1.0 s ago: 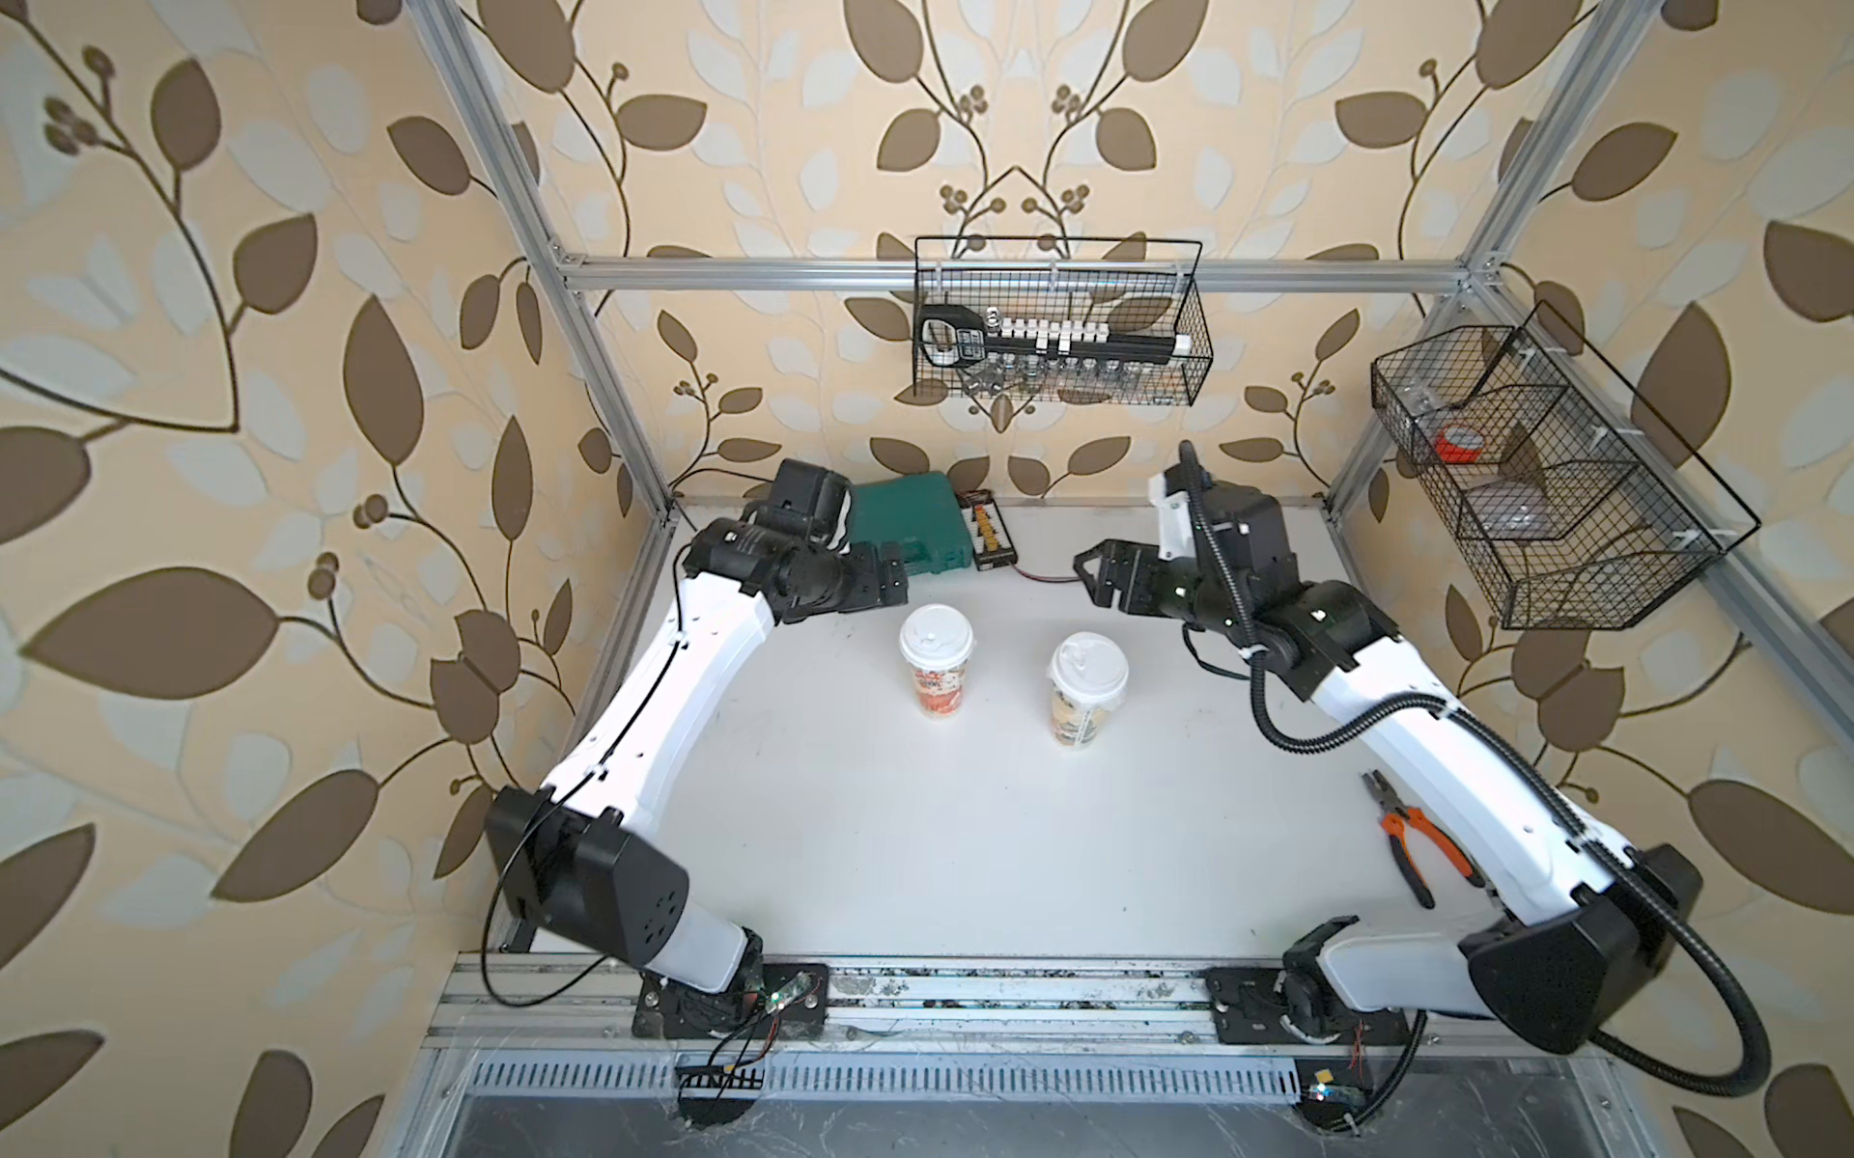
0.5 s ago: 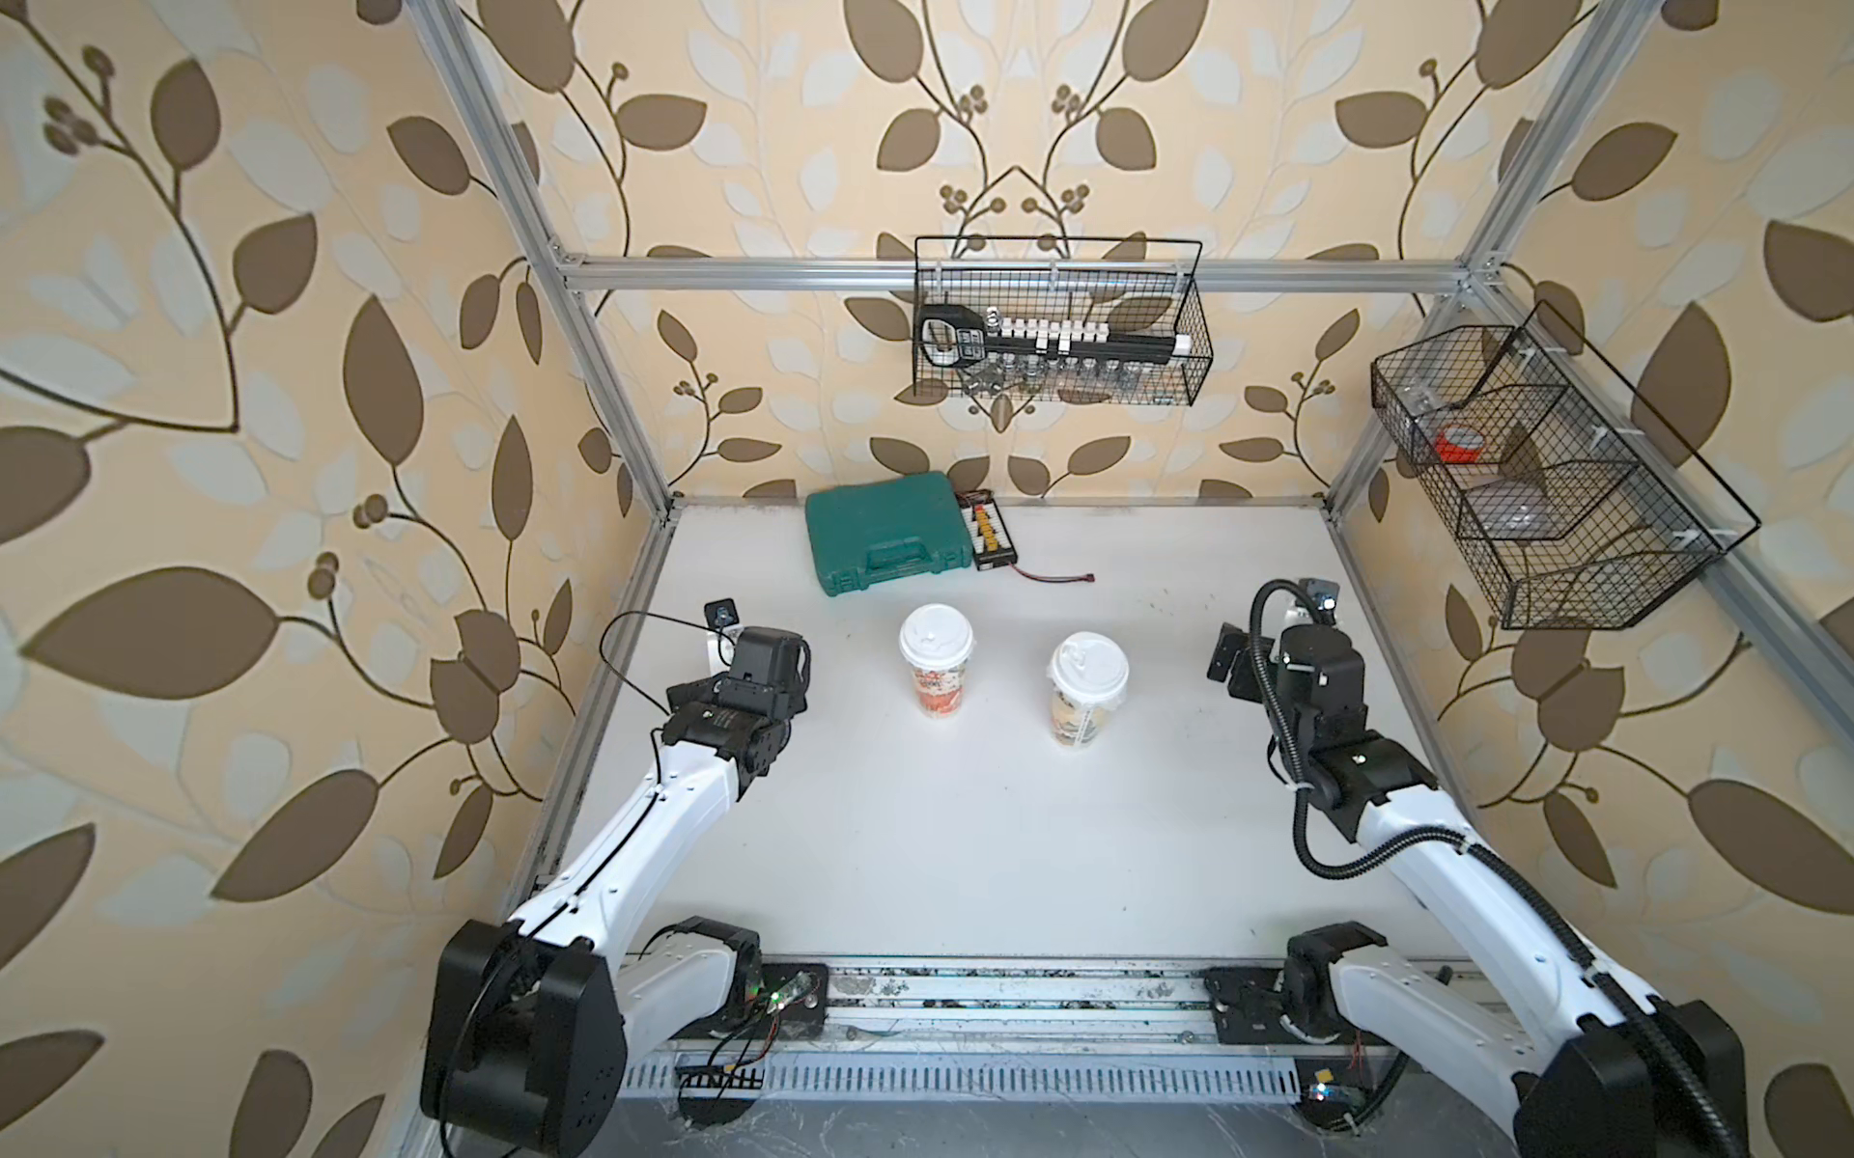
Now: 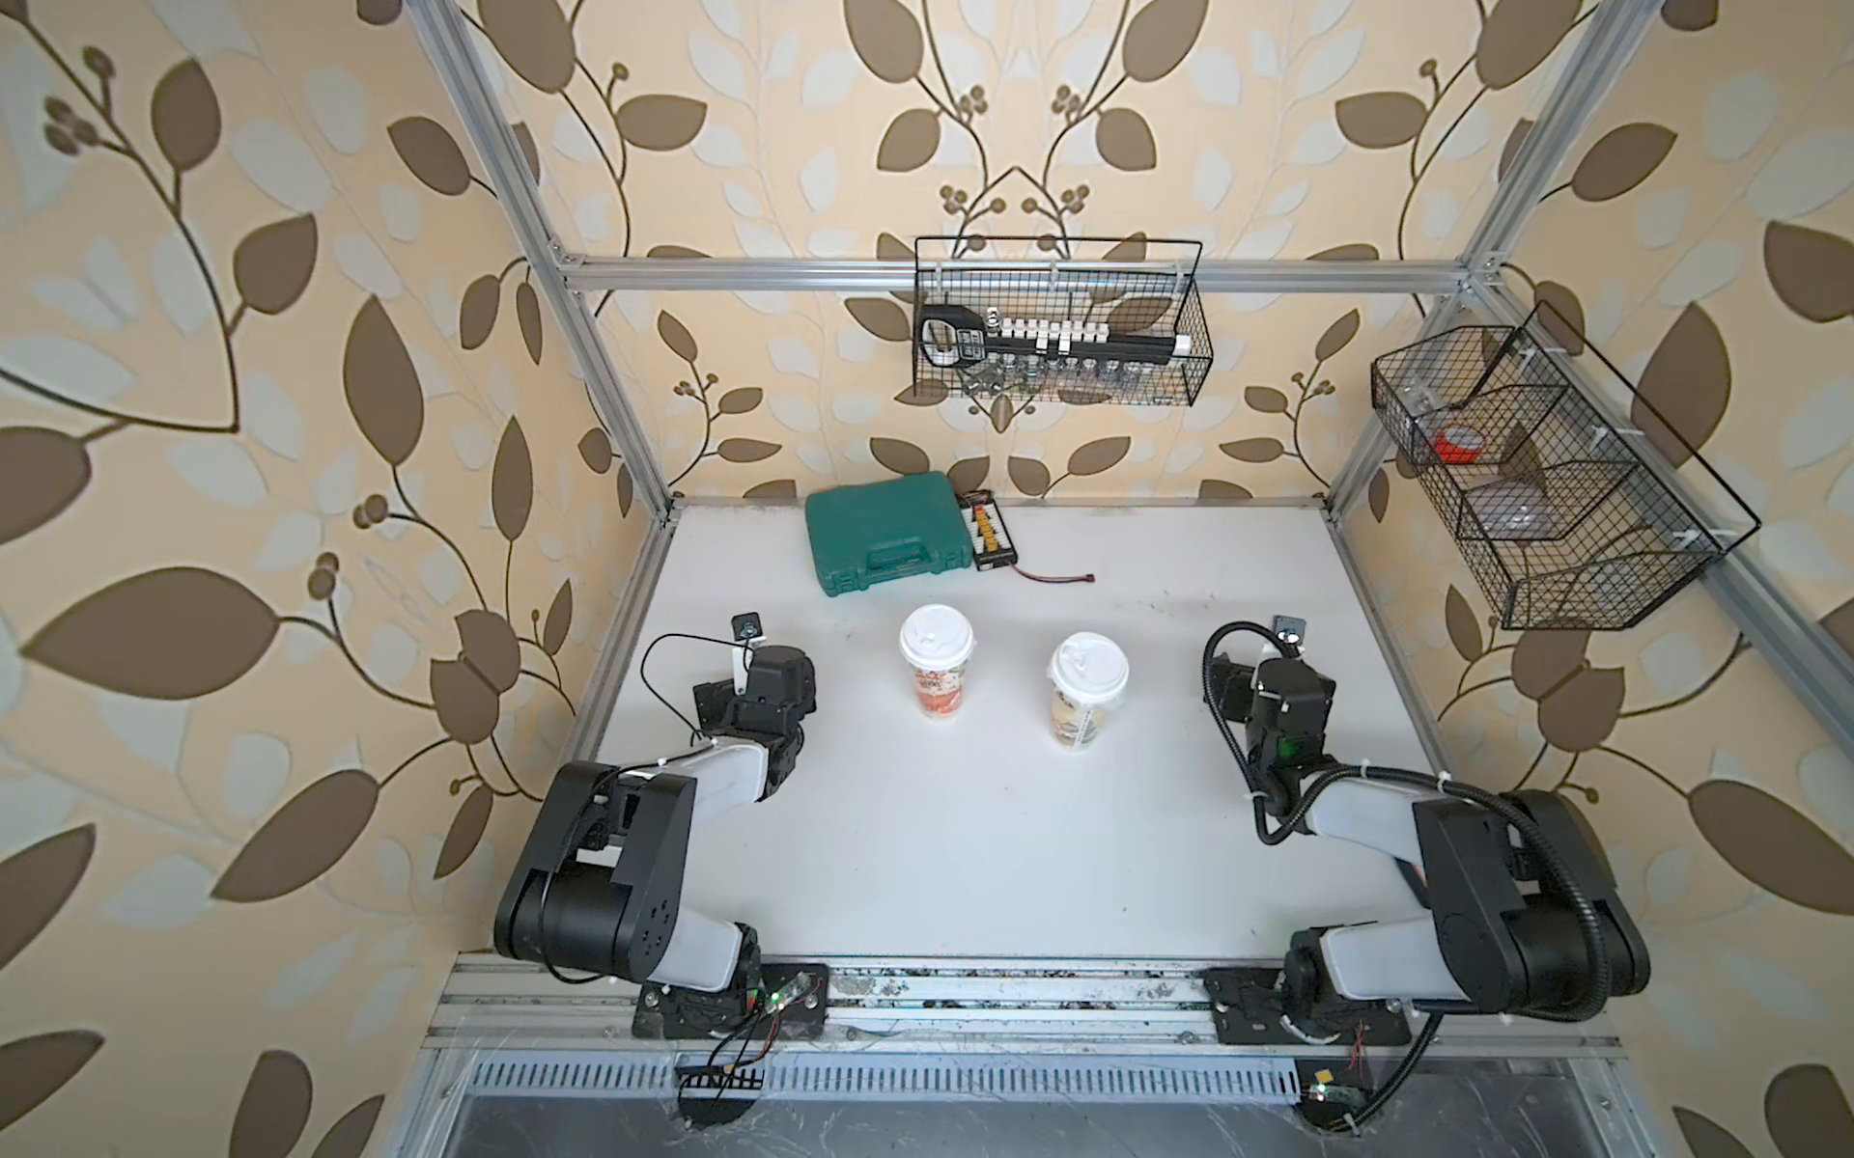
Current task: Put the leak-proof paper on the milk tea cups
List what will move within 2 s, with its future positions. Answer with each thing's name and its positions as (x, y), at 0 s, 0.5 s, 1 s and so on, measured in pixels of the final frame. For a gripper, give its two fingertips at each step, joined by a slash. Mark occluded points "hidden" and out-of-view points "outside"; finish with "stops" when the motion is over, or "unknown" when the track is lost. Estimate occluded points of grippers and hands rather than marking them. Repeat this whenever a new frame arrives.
robot's right gripper: (1226, 657)/(1302, 670) (1206, 661)/(1279, 666) (1204, 661)/(1276, 665) (1185, 670)/(1248, 657) (1195, 661)/(1264, 659)

